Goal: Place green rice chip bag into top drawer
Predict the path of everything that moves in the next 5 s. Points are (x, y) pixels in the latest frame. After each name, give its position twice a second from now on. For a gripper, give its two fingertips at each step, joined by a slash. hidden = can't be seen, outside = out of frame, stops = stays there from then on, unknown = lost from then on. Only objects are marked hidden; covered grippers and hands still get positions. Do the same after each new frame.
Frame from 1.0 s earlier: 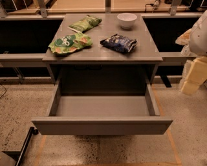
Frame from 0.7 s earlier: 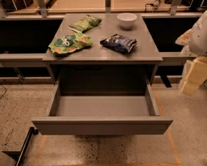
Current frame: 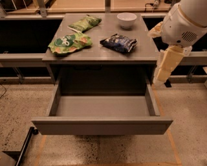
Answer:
robot gripper with yellow fingers: (157, 83)/(149, 34) (137, 70)/(126, 23) (127, 66)/(119, 20) (112, 58)/(106, 16) (93, 48)/(89, 13) (88, 47)/(87, 12) (82, 46)/(84, 12) (78, 47)/(83, 17) (73, 49)/(81, 21) (72, 51)/(80, 28) (71, 52)/(78, 34)

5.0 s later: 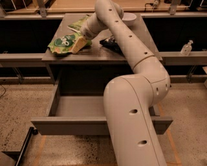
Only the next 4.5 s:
green rice chip bag: (70, 43) (71, 42) (72, 43) (74, 46) (79, 52) (85, 67) (90, 83) (93, 93) (91, 96) (98, 102)
robot gripper with yellow fingers: (71, 52)/(78, 34) (74, 50)/(78, 38) (77, 47)/(79, 39) (81, 47)/(82, 40) (87, 52)/(88, 44) (92, 67)/(93, 59) (98, 81)/(99, 73) (101, 92)/(101, 84) (97, 95)/(98, 88) (98, 97)/(99, 83)

